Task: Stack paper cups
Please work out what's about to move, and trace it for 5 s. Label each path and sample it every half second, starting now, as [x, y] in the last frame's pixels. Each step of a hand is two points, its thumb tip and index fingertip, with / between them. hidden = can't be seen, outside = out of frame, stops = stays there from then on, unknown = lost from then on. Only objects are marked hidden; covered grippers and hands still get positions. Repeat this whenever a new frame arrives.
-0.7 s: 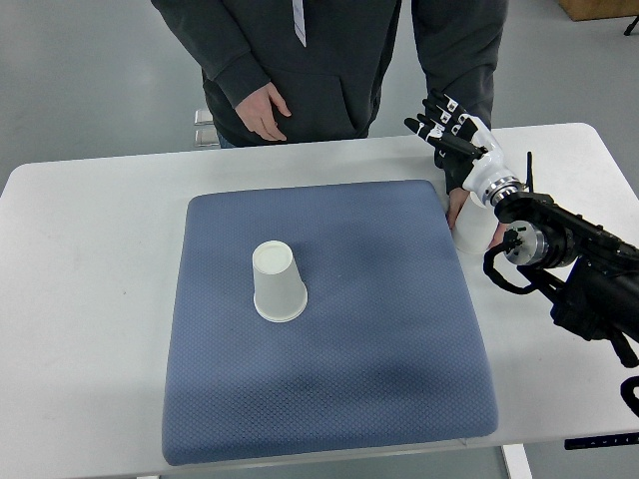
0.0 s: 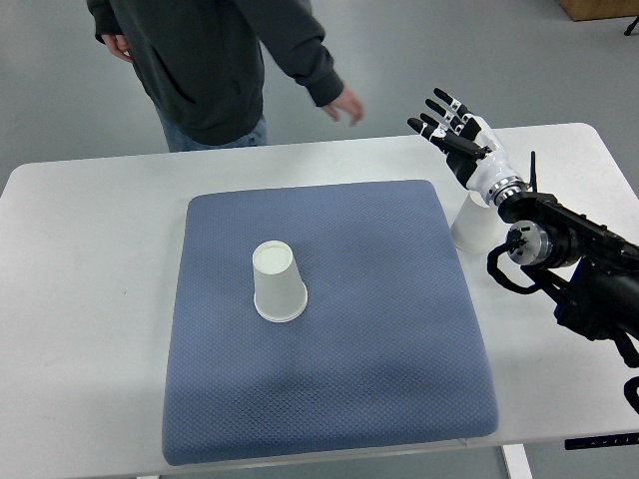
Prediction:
white paper cup: [477, 219] [477, 219] [477, 219] [477, 219] [477, 219] [477, 219] [478, 221] [479, 214] [435, 178] [365, 182] [299, 203]
white and black robot hand: [408, 122]/[435, 90] [414, 133]/[435, 92] [420, 145]/[435, 95] [425, 157]/[434, 98] [456, 191]/[445, 134] [486, 226]/[456, 170] [490, 230]/[461, 189] [488, 217]/[466, 185] [449, 181]/[424, 146] [384, 184]/[350, 149] [321, 203]/[278, 169]

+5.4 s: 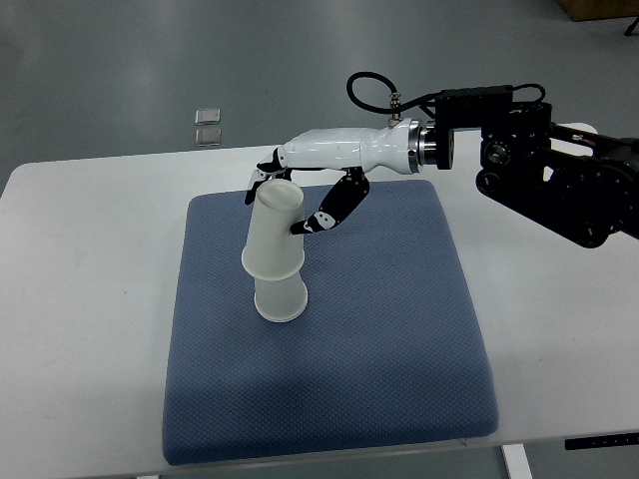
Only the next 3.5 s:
white paper cup: [274, 231] [269, 230] [266, 232] [268, 241] [275, 251] [278, 278] stops
white and black robot hand: [292, 230]/[247, 202] [285, 229]/[241, 201] [281, 231]/[237, 203] [281, 240]/[238, 215] [294, 243]/[228, 201] [346, 217]/[291, 153] [419, 153]/[423, 96] [450, 129]/[476, 96]

